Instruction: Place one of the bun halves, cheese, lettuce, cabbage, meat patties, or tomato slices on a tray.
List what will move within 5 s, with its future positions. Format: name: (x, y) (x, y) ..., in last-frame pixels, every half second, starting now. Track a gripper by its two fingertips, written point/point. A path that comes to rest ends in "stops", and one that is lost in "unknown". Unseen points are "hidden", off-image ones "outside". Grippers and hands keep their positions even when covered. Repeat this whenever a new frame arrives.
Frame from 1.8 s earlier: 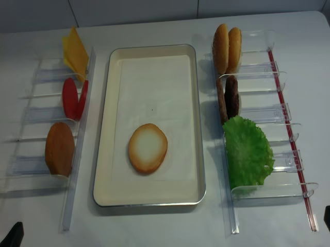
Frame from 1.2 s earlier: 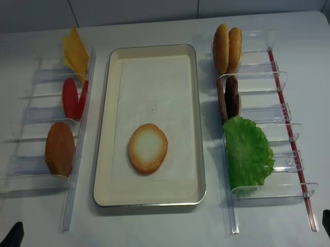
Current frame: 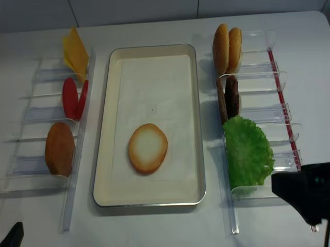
green lettuce leaf: (246, 153) (246, 153) (246, 153) (246, 153) (246, 153) (245, 153) (248, 151) (250, 146) (254, 100) (257, 84) (232, 96)
right gripper: (273, 188)/(273, 177) (258, 173)/(257, 162) (250, 164)/(249, 153) (243, 160)/(243, 149) (245, 158)/(245, 147) (253, 150)/(253, 141) (256, 149)/(255, 141) (260, 146)/(259, 137) (267, 100)/(266, 91) (269, 83)/(269, 74) (241, 93)/(241, 85)

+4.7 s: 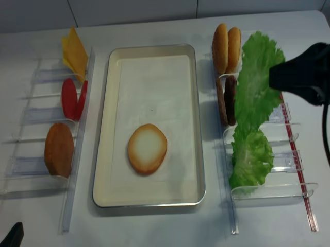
green lettuce leaf: (258, 84) (211, 105) (165, 127) (119, 148) (127, 149) (138, 149) (146, 147) (150, 146) stops
right gripper: (270, 82)/(270, 73) (218, 102)/(219, 95) (167, 122)/(169, 116) (116, 142)/(118, 138) (124, 141)/(127, 137) (135, 138)/(138, 135) (144, 137)/(147, 134) (141, 142)/(158, 133) (145, 144)/(163, 132) (153, 117)/(172, 103) (167, 100)/(186, 84)

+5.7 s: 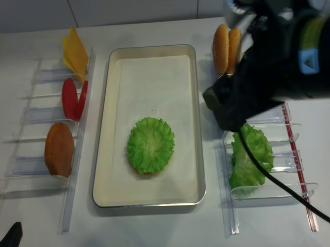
right gripper: (211, 107)/(227, 89) (262, 137)/(253, 119) (289, 171)/(286, 156) outside outside (329, 240)/(329, 232) (329, 238)/(329, 230) outside outside outside outside

